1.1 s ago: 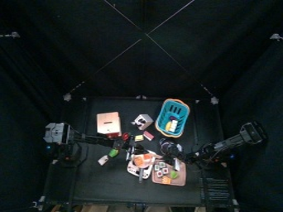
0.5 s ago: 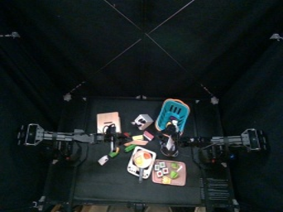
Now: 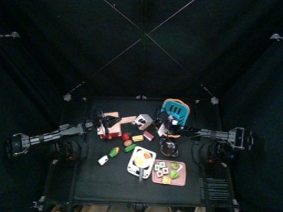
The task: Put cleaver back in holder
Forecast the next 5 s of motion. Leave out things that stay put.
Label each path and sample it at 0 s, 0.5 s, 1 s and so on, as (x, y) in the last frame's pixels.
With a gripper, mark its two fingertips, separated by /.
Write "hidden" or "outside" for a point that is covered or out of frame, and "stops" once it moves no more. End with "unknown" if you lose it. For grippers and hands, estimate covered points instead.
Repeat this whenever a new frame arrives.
wooden toy cleaver: (123, 120) (126, 119) (128, 118) (130, 119) (133, 119) (135, 120) (136, 120) (138, 121) (139, 122) stops
left gripper: (121, 118)/(122, 120) (125, 116)/(124, 119) (127, 116)/(126, 118) (129, 116)/(128, 118) (132, 116)/(131, 118) (134, 116)/(133, 118) (135, 117)/(134, 119) (136, 118)/(136, 120) (138, 119)/(137, 121) (139, 119)/(137, 123) (139, 117)/(137, 125)
right gripper: (153, 123)/(156, 116) (150, 121)/(153, 115) (148, 120)/(150, 115) stops

